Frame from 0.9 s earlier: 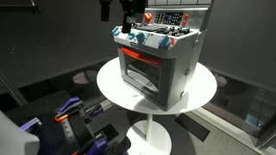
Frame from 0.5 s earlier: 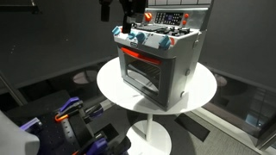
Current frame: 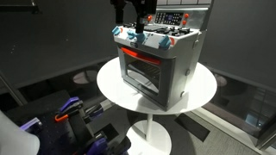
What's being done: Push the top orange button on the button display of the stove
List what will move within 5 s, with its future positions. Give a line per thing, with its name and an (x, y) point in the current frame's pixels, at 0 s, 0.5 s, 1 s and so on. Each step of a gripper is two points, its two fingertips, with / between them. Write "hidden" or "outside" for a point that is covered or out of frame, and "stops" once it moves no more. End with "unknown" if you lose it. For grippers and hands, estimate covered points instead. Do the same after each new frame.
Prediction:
black robot gripper: (119, 23)/(139, 32) (142, 18)/(161, 22) (163, 15)/(181, 15) (175, 16)/(193, 15) (181, 18)/(198, 16) (182, 14)/(199, 12) (182, 15)/(200, 13) (183, 15)/(200, 14) (184, 16)/(201, 14) (185, 17)/(201, 15) (185, 19)/(202, 17)

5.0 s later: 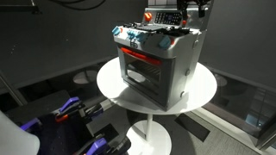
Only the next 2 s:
black robot gripper: (185, 19)/(202, 17) (181, 18)/(198, 15) (171, 16)/(191, 15) (154, 16)/(174, 15) (140, 16)/(160, 15)

